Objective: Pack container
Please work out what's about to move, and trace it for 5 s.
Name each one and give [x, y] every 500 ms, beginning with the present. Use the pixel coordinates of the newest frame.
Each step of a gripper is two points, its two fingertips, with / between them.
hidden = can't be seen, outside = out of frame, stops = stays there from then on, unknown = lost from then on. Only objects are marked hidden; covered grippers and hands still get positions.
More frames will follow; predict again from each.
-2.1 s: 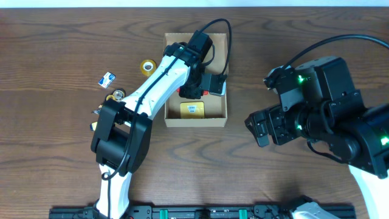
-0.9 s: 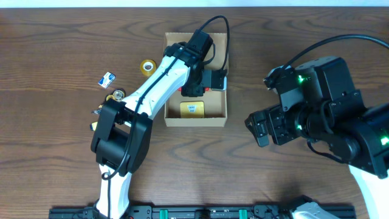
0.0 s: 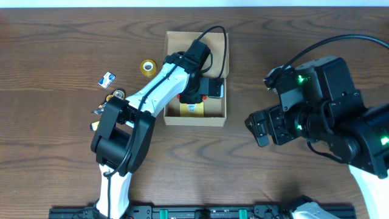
robot's left gripper: [197, 91]/[197, 101] [196, 87]/[195, 99] [198, 74]/[199, 87] [188, 63]/[192, 77] [136, 55]/[147, 62] [117, 54]/[128, 53] [127, 64]/[139, 58] [130, 65]/[150, 49] [132, 61]/[150, 42] [134, 71]/[146, 47] [141, 78]/[150, 54]

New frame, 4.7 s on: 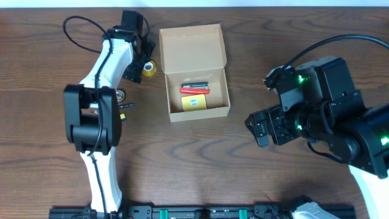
yellow tape roll: [148, 68] [148, 68] [148, 69] [146, 74] [143, 79] stops
robot's left gripper: [138, 78]/[148, 54] [142, 78]/[151, 54] [148, 77]/[155, 57] [149, 82]/[154, 69] [148, 89]/[153, 76] [140, 88]/[146, 73] [135, 88]/[143, 71] [133, 89]/[143, 69] [134, 90]/[144, 71] stops

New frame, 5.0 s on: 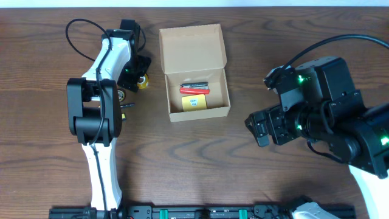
yellow tape roll: [141, 81] [141, 82] [140, 82] [135, 61] [137, 46] [166, 56] [189, 66] [203, 75] [209, 83] [220, 94] [214, 96]
robot's left gripper: [135, 91]/[144, 73] [136, 88]/[143, 76] [137, 88]/[142, 76] [131, 87]/[137, 76] [129, 40]/[141, 31] [168, 56]/[183, 57] [184, 59]/[197, 63] [200, 71]/[210, 79] [207, 79]/[216, 88] [219, 89]/[227, 98] [211, 90]/[220, 100]

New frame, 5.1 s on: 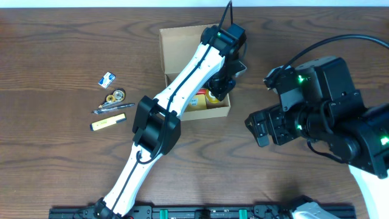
robot's left gripper: [212, 90]/[221, 99] [210, 88]/[223, 101] [211, 91]/[219, 99] [185, 60]/[185, 60] [133, 44]/[134, 44] [99, 53]/[100, 53] [95, 76]/[96, 76] [83, 91]/[92, 90] [86, 74]/[113, 79] [94, 74]/[115, 83] [96, 73]/[115, 82]

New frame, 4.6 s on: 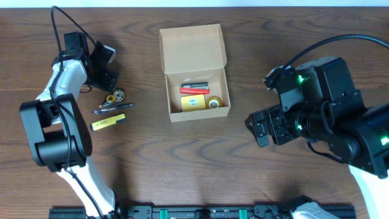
robot's left gripper: [95, 74]/[115, 83] [97, 75]/[115, 83] [101, 78]/[117, 85] [104, 79]/[116, 84] [105, 80]/[110, 83] [104, 80]/[109, 82] [109, 45]/[114, 48] [151, 20]/[156, 25] [179, 53]/[182, 59] [183, 59]/[187, 64] [198, 75]/[203, 78]

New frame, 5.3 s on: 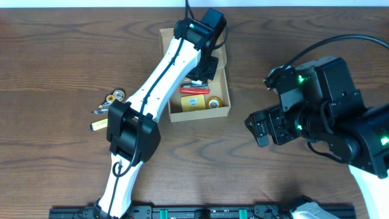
small blue and white staple box: [198, 78] [184, 76] [180, 87] [176, 86] [174, 95] [174, 95] [174, 92] stops
robot's left gripper: [197, 77]/[203, 78] [181, 76]/[187, 76] [178, 86]/[184, 87] [175, 85]/[180, 85] [171, 87]/[184, 87] [180, 86]/[181, 86] [188, 64]/[188, 64] [154, 54]/[155, 54] [119, 64]/[120, 64] [115, 61]/[115, 62] [96, 79]/[97, 79]

